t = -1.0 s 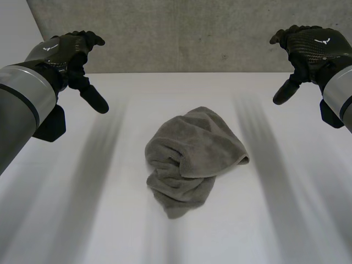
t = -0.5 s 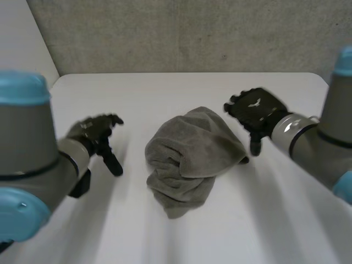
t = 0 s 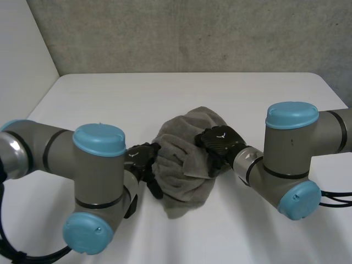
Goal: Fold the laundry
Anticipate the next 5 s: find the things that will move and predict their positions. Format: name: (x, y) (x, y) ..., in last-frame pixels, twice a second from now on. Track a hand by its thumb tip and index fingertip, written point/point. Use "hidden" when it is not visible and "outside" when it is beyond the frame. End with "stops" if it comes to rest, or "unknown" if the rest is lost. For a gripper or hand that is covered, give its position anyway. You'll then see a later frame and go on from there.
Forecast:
gray towel: (191, 158) (189, 155) (178, 107) (163, 155) (159, 169) (159, 169) (159, 169) (159, 169) (159, 169) (158, 168) (156, 165)
left hand: (160, 196)/(159, 146) (164, 167)/(166, 141) (120, 82)/(122, 49) (116, 116)/(117, 80) (105, 137)/(101, 90) (100, 164)/(99, 112) (100, 166)/(99, 114) (100, 168)/(99, 116) (101, 169)/(99, 118) stops
right hand: (212, 175)/(196, 142) (212, 165)/(198, 143) (244, 73)/(235, 68) (233, 120)/(216, 89) (222, 182)/(197, 134) (200, 245)/(173, 197) (194, 242)/(171, 207) (194, 228)/(178, 206) (194, 238)/(174, 209) (193, 247)/(169, 211) (191, 231)/(173, 205)

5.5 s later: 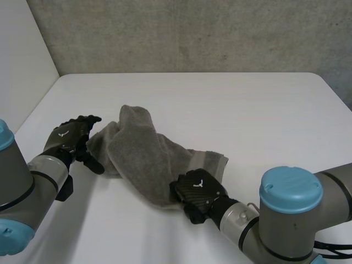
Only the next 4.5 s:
gray towel: (155, 162) (179, 151) (178, 152) (178, 153) (194, 124) (193, 134) (186, 174) (188, 172) stops
left hand: (102, 171)/(101, 119) (107, 177)/(108, 125) (148, 181)/(161, 133) (174, 161)/(182, 126) (162, 108)/(167, 79) (129, 121)/(135, 99) (123, 155)/(131, 125) (132, 168)/(145, 116) (137, 193)/(152, 143) (105, 164)/(111, 135)
right hand: (190, 216)/(177, 199) (283, 144)/(277, 132) (285, 143)/(279, 132) (283, 146)/(277, 135) (307, 79)/(300, 64) (299, 71)/(288, 57) (252, 130)/(242, 121) (255, 130)/(246, 120) (254, 136)/(245, 125) (254, 139)/(244, 128)

